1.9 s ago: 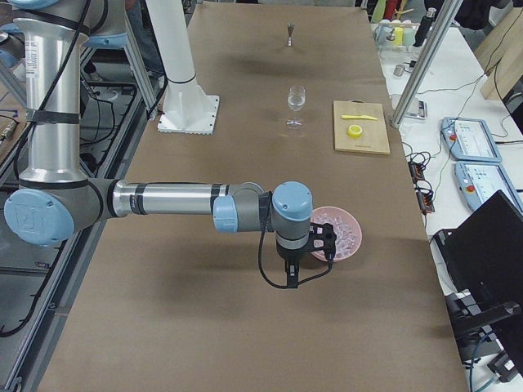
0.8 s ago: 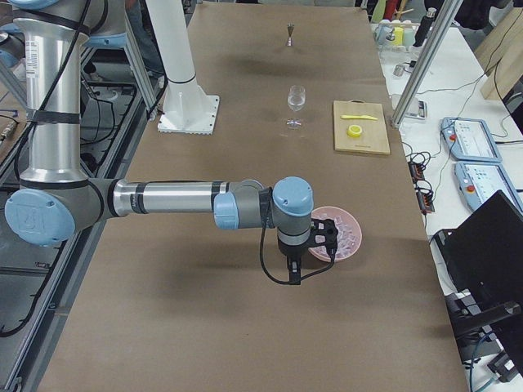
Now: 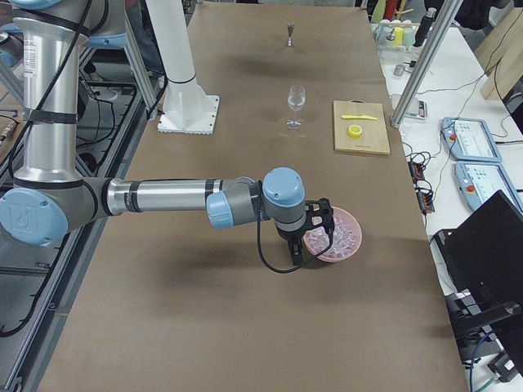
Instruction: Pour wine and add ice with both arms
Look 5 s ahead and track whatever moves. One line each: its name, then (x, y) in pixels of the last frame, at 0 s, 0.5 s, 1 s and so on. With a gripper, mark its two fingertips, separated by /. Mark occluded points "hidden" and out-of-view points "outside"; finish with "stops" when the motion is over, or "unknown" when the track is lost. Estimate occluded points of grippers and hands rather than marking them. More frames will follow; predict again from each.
robot's left gripper: outside outside outside outside/(297, 0) (292, 5)/(287, 9) (289, 7)/(283, 12) (286, 13)/(280, 18) (286, 16)/(278, 22) (292, 18)/(284, 24) (294, 21)/(285, 27) (292, 24)/(283, 30)
robot's right gripper: (294, 231)/(299, 260) (288, 232)/(295, 260) (286, 235)/(294, 263) (285, 239)/(293, 266) (283, 242)/(291, 270) (282, 244)/(290, 272) stops

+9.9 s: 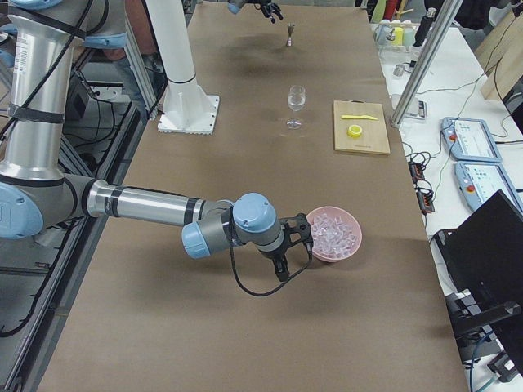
robot's left gripper: (282, 23)/(275, 26) (288, 12)/(283, 15) (292, 10)/(289, 13) (298, 8)/(297, 13) (302, 13)/(302, 21) (295, 25)/(295, 34) (284, 33)/(284, 42) (280, 35)/(279, 43) stops

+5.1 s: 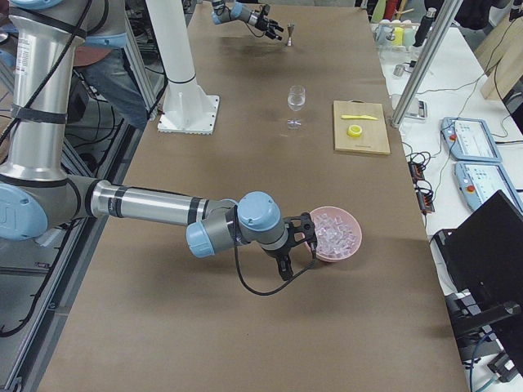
robot's left gripper: (283, 35)/(281, 42) (286, 33)/(285, 41) (289, 34)/(288, 42) stops

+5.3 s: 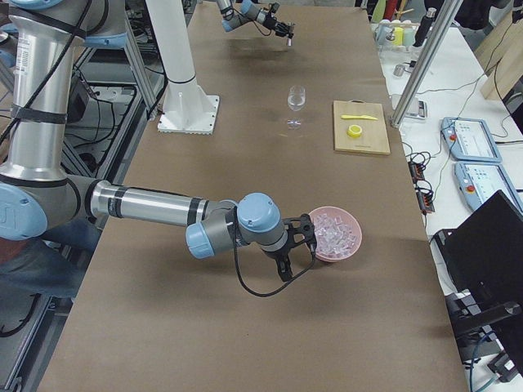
steel jigger: (290, 33) (292, 35) (291, 46) (289, 58) (286, 65) (284, 69) (282, 73) (285, 74) (287, 75) stops
robot's left gripper: (293, 39)/(292, 41) (294, 41)/(293, 42) (295, 51)/(293, 52) (292, 66)/(289, 67) (289, 72)/(286, 73) (287, 81)/(284, 82) (284, 82)/(281, 83) (287, 83)/(283, 85) (291, 83)/(287, 84) stops
robot's right gripper: (283, 246)/(290, 274) (281, 248)/(288, 276) (280, 249)/(285, 278) (278, 251)/(284, 280) stops

